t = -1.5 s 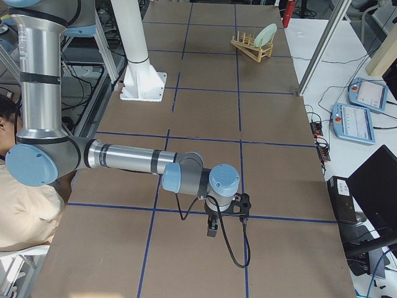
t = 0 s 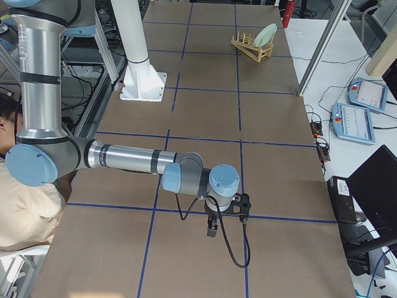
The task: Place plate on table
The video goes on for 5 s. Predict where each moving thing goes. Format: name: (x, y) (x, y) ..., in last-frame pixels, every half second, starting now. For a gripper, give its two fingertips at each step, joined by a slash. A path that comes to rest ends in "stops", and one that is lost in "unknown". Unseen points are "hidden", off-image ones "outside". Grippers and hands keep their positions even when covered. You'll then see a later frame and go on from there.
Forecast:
pale green plate: (265, 35) (265, 35) (265, 35) (265, 35) (265, 35) (265, 36) (266, 29) (269, 17) (258, 22) (240, 36) (226, 48)
right gripper: outside outside outside outside (268, 27)/(275, 24) (271, 26)/(274, 25) outside outside outside outside (231, 54)/(231, 52)

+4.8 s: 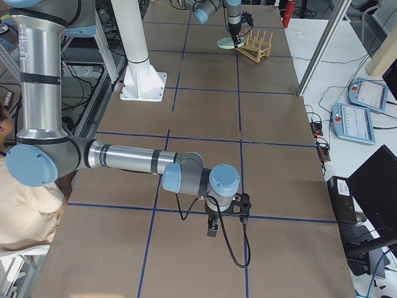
pale green plate: (231, 43) (222, 54) (214, 64) (213, 66) stops
right gripper: (236, 48)/(236, 46) (226, 61)/(226, 58) (217, 72)/(217, 70) (218, 75)/(217, 71) (226, 62)/(226, 58) (237, 42)/(237, 39) outside outside outside outside outside

